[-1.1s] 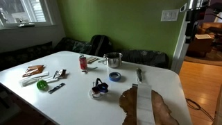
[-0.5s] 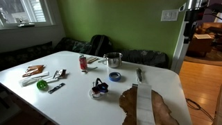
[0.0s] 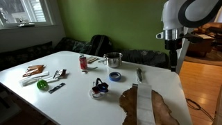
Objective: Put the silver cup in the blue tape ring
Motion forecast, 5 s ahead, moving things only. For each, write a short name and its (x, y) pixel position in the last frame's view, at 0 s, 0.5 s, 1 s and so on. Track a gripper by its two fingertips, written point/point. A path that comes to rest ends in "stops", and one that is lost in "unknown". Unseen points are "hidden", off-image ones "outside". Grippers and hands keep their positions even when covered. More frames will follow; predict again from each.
small silver cup: (137, 86) (137, 86) (137, 86) (137, 86) (137, 86) (137, 86) (137, 86) (137, 86) (137, 84) (133, 75) (121, 69)
gripper: (173, 65)/(174, 71) (166, 62)/(165, 68) (143, 67)/(143, 73) (142, 76)/(142, 82) (137, 72)/(136, 79) (137, 77)/(136, 85) (135, 81)/(135, 87) (134, 83)/(133, 89) (132, 83)/(132, 87) (126, 72)/(125, 75) (117, 64)/(116, 67)

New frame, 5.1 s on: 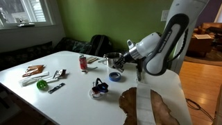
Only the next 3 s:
small silver cup: (119, 68) (111, 70) (109, 71) (109, 70) (110, 69) (114, 71) (116, 74)
gripper: (115, 65)/(114, 68) (104, 67)/(102, 70) (106, 67)/(104, 70) (102, 66)/(101, 69) (106, 65)/(103, 68) (111, 68)/(109, 71) (113, 68)/(109, 74)

